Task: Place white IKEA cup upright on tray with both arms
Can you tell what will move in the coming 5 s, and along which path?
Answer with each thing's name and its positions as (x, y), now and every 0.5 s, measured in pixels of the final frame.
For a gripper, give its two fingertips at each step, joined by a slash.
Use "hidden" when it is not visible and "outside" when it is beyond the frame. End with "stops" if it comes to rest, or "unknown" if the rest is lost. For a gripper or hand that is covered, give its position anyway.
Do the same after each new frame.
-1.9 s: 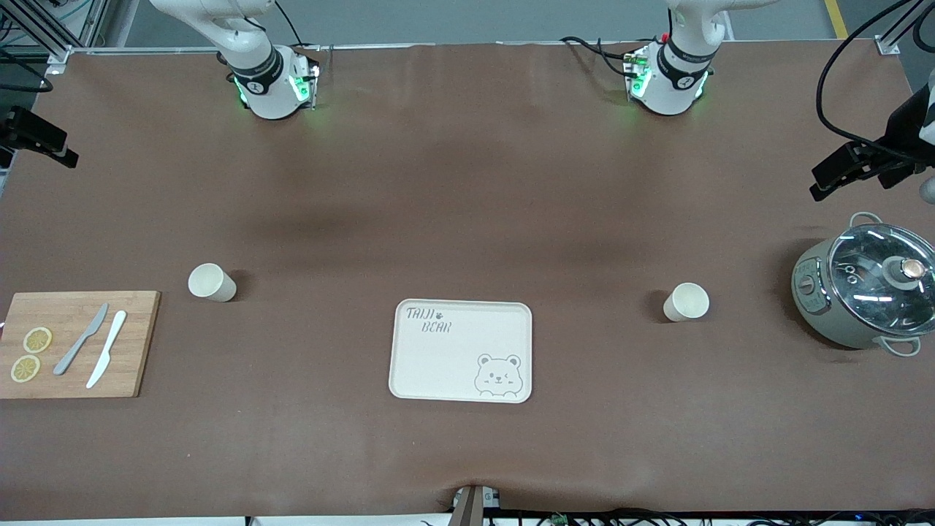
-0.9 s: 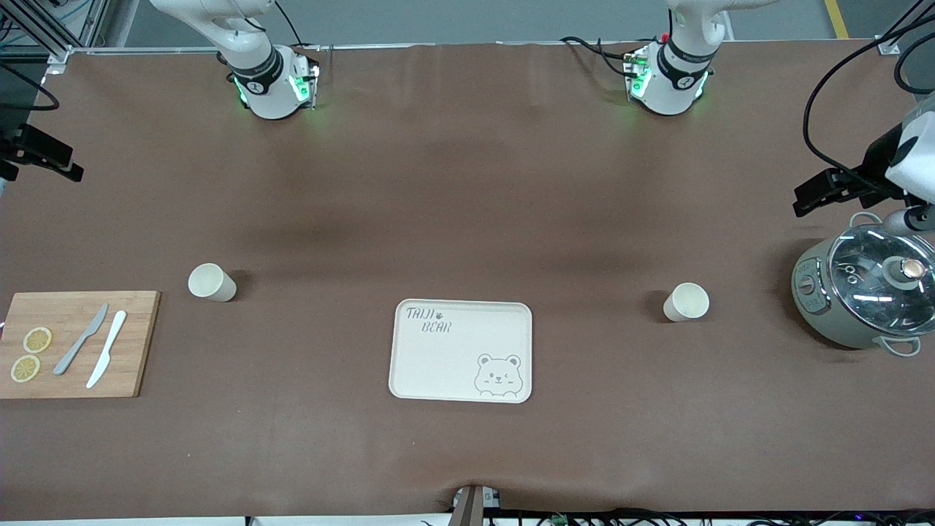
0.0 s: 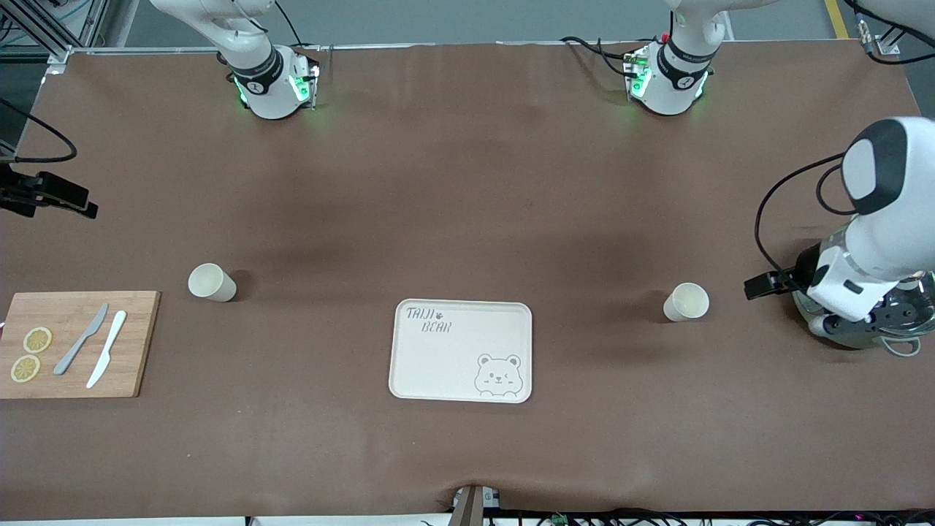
white cup: (212, 282) (212, 282) (212, 282) (212, 282) (212, 282) (211, 281) (204, 280) (222, 284) (308, 304) (377, 323) (401, 324)
white cup: (687, 302) (687, 302) (687, 302) (687, 300) (680, 302) (632, 314) (567, 325) (517, 331) (509, 329) stops
robot's left gripper: (750, 294)/(798, 286) (706, 315)/(748, 307) (688, 303)/(723, 297) (695, 295)/(709, 292) (695, 297)/(697, 296) (652, 308)/(654, 308) (564, 323)/(566, 322) (523, 321)/(524, 320) (509, 327)/(523, 315) (548, 360)/(579, 330) (622, 359)/(657, 329)
robot's right gripper: (36, 211)/(93, 212) (50, 227)/(104, 227) (77, 244)/(124, 247) (126, 275)/(168, 277) (163, 277)/(195, 279) (192, 276)/(199, 277) (188, 276)/(189, 277) (193, 278)/(194, 278) (300, 297)/(301, 298) (379, 315)/(380, 316) (409, 314)/(410, 315)

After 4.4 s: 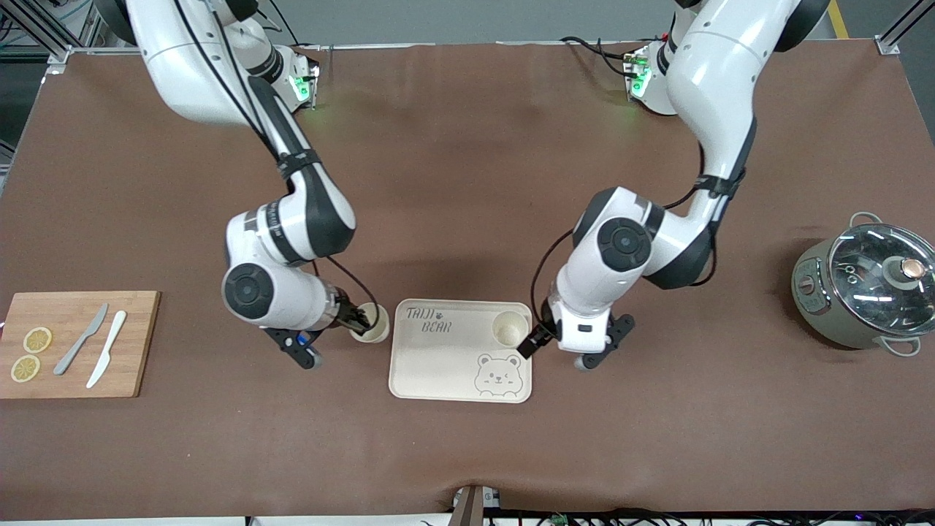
white cup: (370, 323) (394, 324) (418, 324) stops
robot's left gripper: (526, 352)/(554, 325) (603, 365)/(636, 335) (677, 323)/(722, 297) (759, 268)/(816, 250) (781, 215)/(843, 206) (783, 184)/(843, 180) (762, 174)/(823, 171) (771, 181)/(833, 177) stops
robot's right gripper: (359, 313)/(360, 314) (407, 314)/(408, 315) (403, 316)/(415, 325) (323, 295)/(358, 324) (204, 258)/(248, 278) (73, 230)/(127, 233) (31, 183)/(93, 180) (38, 185)/(100, 177) stops

